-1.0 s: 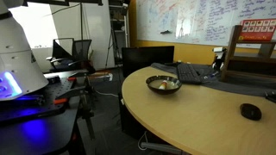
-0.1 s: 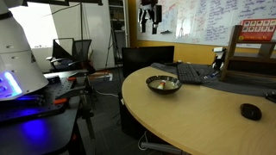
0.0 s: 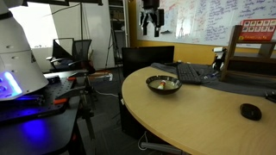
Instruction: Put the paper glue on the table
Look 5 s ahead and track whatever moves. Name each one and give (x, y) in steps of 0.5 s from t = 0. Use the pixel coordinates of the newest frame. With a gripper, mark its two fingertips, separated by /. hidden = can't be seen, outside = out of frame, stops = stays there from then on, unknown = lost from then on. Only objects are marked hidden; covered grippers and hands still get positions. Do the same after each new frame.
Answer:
white glue stick with red and yellow label: (162, 85) (167, 86) (162, 85) (166, 86) (163, 85) (165, 86) (166, 86) (159, 79) (151, 72) (144, 65) (145, 74)
gripper: (157, 37)/(146, 36) (169, 54)/(154, 52) (175, 69)/(160, 68) (174, 76)/(159, 75) (171, 82)/(156, 80) (170, 88)/(157, 85) (169, 90)/(164, 88) (173, 83)/(167, 82) (157, 73)/(153, 71) (146, 68)/(143, 66) (146, 77)/(144, 75)

